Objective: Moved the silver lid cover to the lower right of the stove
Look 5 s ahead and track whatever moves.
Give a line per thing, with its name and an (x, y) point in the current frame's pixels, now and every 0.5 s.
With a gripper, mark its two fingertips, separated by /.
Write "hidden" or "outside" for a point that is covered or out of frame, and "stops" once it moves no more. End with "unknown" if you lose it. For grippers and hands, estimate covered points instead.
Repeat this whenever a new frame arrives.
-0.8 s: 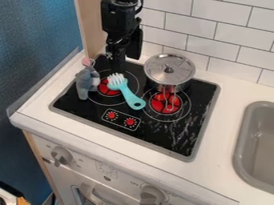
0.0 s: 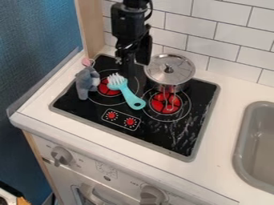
silver pot lid: (170, 69) (170, 69) (170, 69) (170, 69) (171, 69) (172, 69) (166, 70) (162, 76) (172, 110) (182, 143) (188, 146)
black robot gripper: (129, 77)/(145, 64) (148, 71)/(163, 57) (156, 74)/(170, 65) (160, 73)/(171, 66) (164, 73)/(172, 67) (168, 72)/(173, 68) (165, 73)/(170, 68) (163, 80)/(168, 75) (171, 113)/(178, 107) (179, 146)/(187, 140) (184, 151)/(193, 144)

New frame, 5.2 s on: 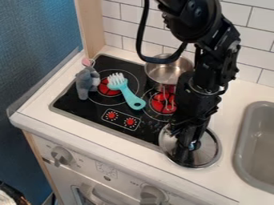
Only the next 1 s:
black robot gripper: (186, 149)/(195, 142) (181, 150)/(202, 136) (181, 131)/(205, 119)

